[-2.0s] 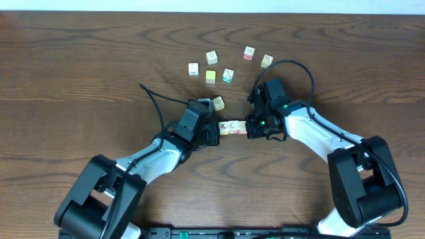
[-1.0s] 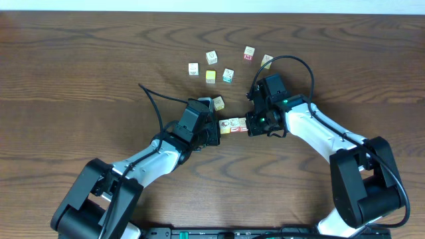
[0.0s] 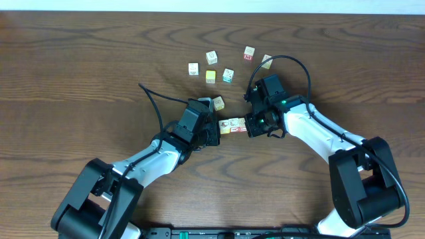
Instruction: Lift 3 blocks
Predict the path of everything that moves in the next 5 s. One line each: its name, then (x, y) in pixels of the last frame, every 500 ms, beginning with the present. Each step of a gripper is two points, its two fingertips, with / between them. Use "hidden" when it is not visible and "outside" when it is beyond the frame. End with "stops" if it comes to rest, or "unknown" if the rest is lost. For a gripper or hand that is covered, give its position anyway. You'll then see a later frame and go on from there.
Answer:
yellow-sided picture block: (224, 126) (224, 125) (224, 124) (225, 123) (226, 119) (226, 119) (226, 119) (226, 118) (227, 115) stops
white block with red letter: (234, 125) (234, 124) (234, 122) (235, 121) (236, 118) (236, 117) (236, 117) (237, 116) (238, 113) stops
red-sided picture block: (244, 125) (244, 123) (244, 121) (244, 120) (246, 116) (246, 116) (246, 116) (247, 115) (248, 113) stops
robot's left gripper: (217, 127)/(218, 127) (217, 126)/(218, 126) (217, 125)/(218, 125) (218, 124)/(219, 124) (219, 120)/(220, 120) (219, 119)/(220, 120) (219, 119)/(220, 119) (219, 118)/(220, 118) (220, 116)/(221, 116) stops
robot's right gripper: (249, 127)/(249, 127) (249, 127)/(249, 127) (249, 123)/(249, 123) (250, 122)/(250, 122) (251, 117)/(251, 117) (251, 118)/(251, 118) (251, 118)/(251, 118) (252, 117)/(252, 117) (253, 115)/(253, 115) stops

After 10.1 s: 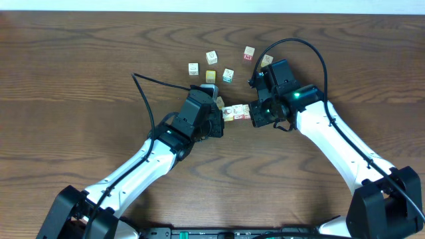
red-sided picture block: (248, 112) (246, 112) (245, 114) (245, 115) (246, 115) (246, 116) (245, 117) stops
robot's right gripper: (254, 113)/(254, 113) (252, 113)/(252, 113) (251, 115)/(251, 115) (253, 116)/(253, 116) (253, 116)/(253, 116) (252, 118)/(252, 118) (252, 122)/(252, 122) stops

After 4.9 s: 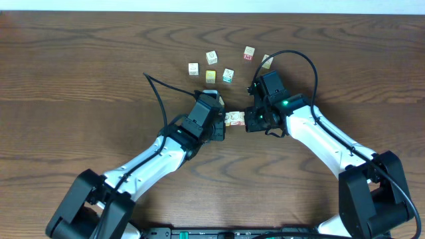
yellow-sided picture block: (226, 119) (227, 122) (227, 123) (227, 125) (227, 127) stops
white block with red letter: (235, 118) (236, 122) (236, 123) (236, 124) (236, 126) stops
red-sided picture block: (244, 119) (245, 121) (246, 123) (245, 124) (245, 126) stops
robot's left gripper: (218, 120)/(219, 120) (220, 123)/(220, 123) (220, 123)/(221, 124) (220, 127)/(221, 127) (220, 128)/(221, 128) (220, 130)/(220, 130) (215, 127)/(216, 127) (201, 113)/(203, 114) (179, 93)/(201, 94) (176, 85)/(198, 86) (177, 81)/(199, 82)
robot's right gripper: (249, 121)/(249, 121) (250, 123)/(250, 123) (250, 124)/(250, 124) (250, 127)/(250, 127) (250, 130)/(250, 130) (251, 133)/(251, 133) (252, 132)/(252, 132) (260, 115)/(261, 115) (249, 92)/(277, 87) (256, 97)/(285, 92) (256, 97)/(285, 92)

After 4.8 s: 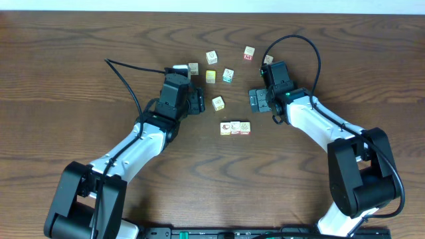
robot's left gripper: (177, 89)/(199, 90) (173, 70)/(196, 70) (143, 49)/(172, 49) (85, 77)/(120, 74) (66, 119)/(101, 115) (79, 129)/(108, 123) (93, 141)/(117, 131) (96, 143)/(119, 133) stops
robot's right gripper: (256, 97)/(285, 92) (256, 97)/(285, 92) (256, 97)/(285, 92) (256, 97)/(285, 92) (256, 97)/(285, 92) (256, 97)/(285, 92) (256, 97)/(285, 92) (256, 97)/(285, 92) (256, 97)/(285, 92) (258, 85)/(290, 81) (287, 71)/(329, 68)

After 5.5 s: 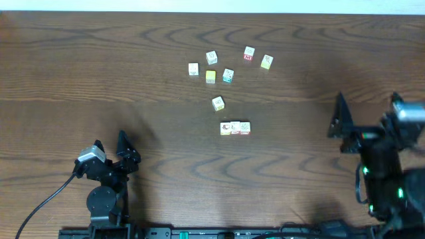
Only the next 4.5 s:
robot's right gripper: (338, 93)/(389, 93) (326, 124)/(371, 123) (316, 130)/(356, 130) (312, 135)/(349, 136) stops

